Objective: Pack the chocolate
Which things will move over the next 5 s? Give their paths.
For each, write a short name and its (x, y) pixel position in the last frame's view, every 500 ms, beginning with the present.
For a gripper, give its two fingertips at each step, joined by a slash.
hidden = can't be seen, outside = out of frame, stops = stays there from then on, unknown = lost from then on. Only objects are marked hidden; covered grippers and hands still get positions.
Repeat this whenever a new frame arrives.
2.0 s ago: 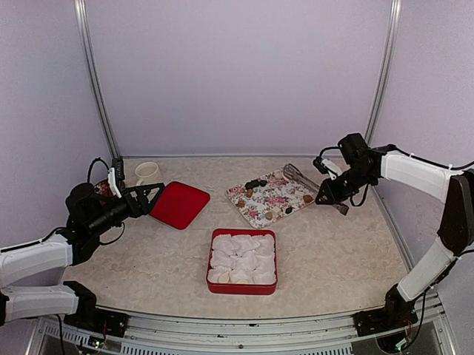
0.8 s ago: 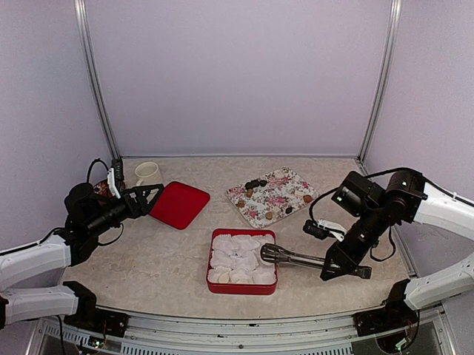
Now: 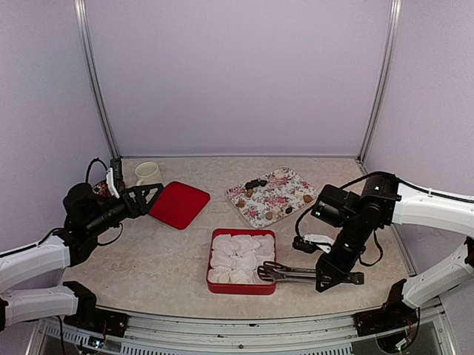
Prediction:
metal tongs: (308, 275) (298, 256) (309, 197) (300, 195) (291, 194) (287, 193) (286, 192) (284, 194) (284, 191) (286, 193) (297, 187)
round dark chocolate: (263, 183) (263, 183) (263, 183) (263, 183) (263, 183) (263, 183) (263, 183) (263, 183) (262, 181) (264, 182) (269, 173)
robot's right gripper: (318, 290)/(323, 284) (311, 278)/(317, 272) (308, 216)/(317, 213) (305, 202)/(314, 199) (294, 206)/(302, 203) (289, 205)/(296, 203) (291, 204)/(297, 201) (289, 208)/(296, 206) (288, 203)/(294, 202) (291, 205)/(295, 204) (303, 200)/(307, 199)

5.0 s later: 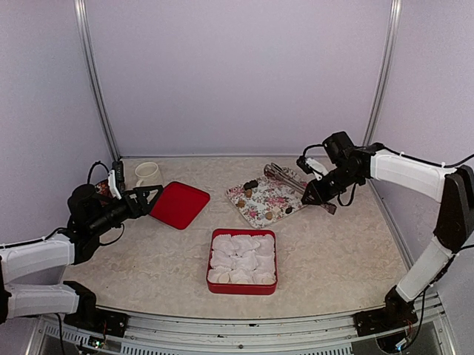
metal tongs: (298, 186) (282, 219) (273, 245) (266, 255) (263, 258) (265, 247) (288, 201) (290, 197) (282, 189) (276, 189) (277, 191)
round dark chocolate: (270, 172) (241, 206) (229, 237) (223, 251) (222, 259) (221, 263) stops
robot's right gripper: (303, 202)/(306, 200) (293, 235)/(296, 231) (286, 261)/(288, 256) (279, 270)/(281, 265) (277, 274)/(279, 267) (276, 271)/(280, 264) (296, 215)/(302, 210) (296, 211)/(303, 207) (284, 201)/(291, 198) (278, 200)/(285, 197) (281, 205)/(288, 201)

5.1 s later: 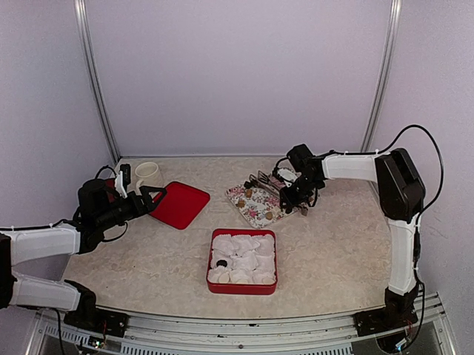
metal tongs: (278, 192) (284, 195) (283, 193) (282, 192) (287, 192) (296, 189) (292, 207) (284, 237) (286, 252) (287, 261) (285, 258)
square dark chocolate: (254, 183) (261, 182) (260, 180) (260, 180) (263, 179) (267, 173) (253, 189) (241, 225) (246, 241) (248, 253) (245, 266)
robot's right gripper: (282, 206)/(289, 203) (288, 209)/(295, 206) (287, 203)/(293, 200) (287, 204)/(293, 201) (291, 206)/(295, 204) (302, 205)/(307, 203) (303, 226)/(306, 221) (295, 259)/(298, 255) (297, 273)/(301, 269) (295, 278)/(300, 273) (294, 280)/(300, 274)

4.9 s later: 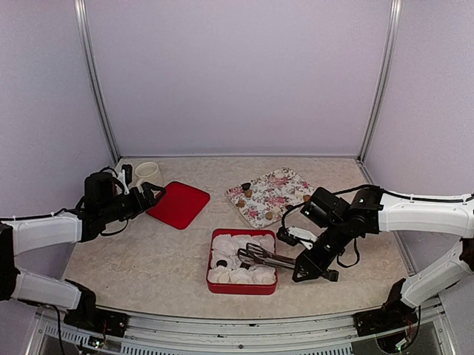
metal tongs: (285, 262) (280, 230) (279, 201) (274, 187) (268, 195) (270, 194) (274, 194) (279, 193) (282, 191) (287, 195) (295, 216)
ridged dark chocolate: (246, 186) (246, 186) (246, 186) (246, 186) (246, 186) (247, 185) (252, 182) (257, 180) (259, 175) (261, 176) (260, 195)
oval caramel chocolate: (248, 193) (248, 193) (248, 193) (248, 193) (248, 193) (249, 193) (254, 192) (259, 192) stops
robot's left gripper: (148, 201)/(164, 190) (140, 195)/(158, 181) (143, 193)/(160, 183) (145, 196)/(162, 186) (147, 198)/(164, 189) stops
robot's right gripper: (294, 280)/(300, 274) (288, 263)/(294, 256) (281, 206)/(289, 202) (277, 204)/(285, 201) (272, 208)/(280, 204) (274, 209)/(281, 206) (277, 211)/(283, 208) (284, 209)/(289, 208) (286, 201)/(289, 200) (295, 208)/(299, 207) (299, 236)/(302, 234)

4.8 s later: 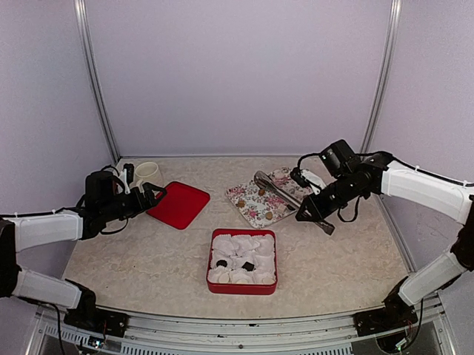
metal tongs: (293, 201) (299, 248) (304, 265) (301, 266) (297, 257) (298, 232) (305, 191) (323, 203) (327, 211) (324, 214) (320, 210)
ridged dark chocolate: (261, 180) (260, 231) (265, 251) (263, 254) (262, 262) (261, 266) stops
robot's right gripper: (297, 218)/(301, 216) (306, 263)/(309, 260) (313, 281)/(317, 277) (310, 282)/(315, 277) (308, 281)/(315, 275) (299, 246)/(307, 241) (307, 207)/(316, 204) (327, 220)/(337, 219) (329, 225)/(338, 223) (325, 226)/(333, 225) (321, 225)/(329, 223)

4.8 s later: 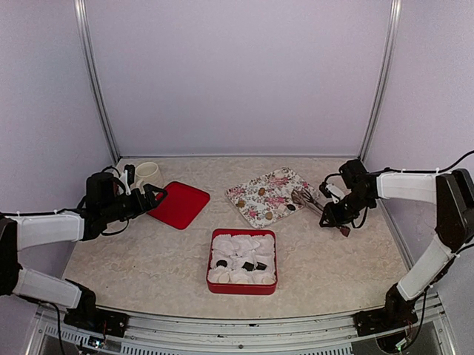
metal tongs: (320, 211) (321, 209) (321, 210) (321, 204) (310, 198) (283, 212) (268, 236) (265, 243) (264, 244) (263, 240) (266, 214)
rectangular caramel chocolate: (301, 197) (301, 196) (301, 195) (300, 191) (281, 181) (245, 197) (229, 224) (226, 235) (226, 239) (228, 246) (228, 248)
robot's right gripper: (321, 224)/(329, 223) (323, 222)/(330, 221) (323, 224)/(330, 222) (323, 216)/(328, 215) (316, 209)/(321, 207) (289, 228)/(293, 224) (276, 254)/(279, 249) (274, 259)/(278, 253) (273, 261)/(277, 255) (272, 261)/(277, 254) (277, 221)/(284, 215)

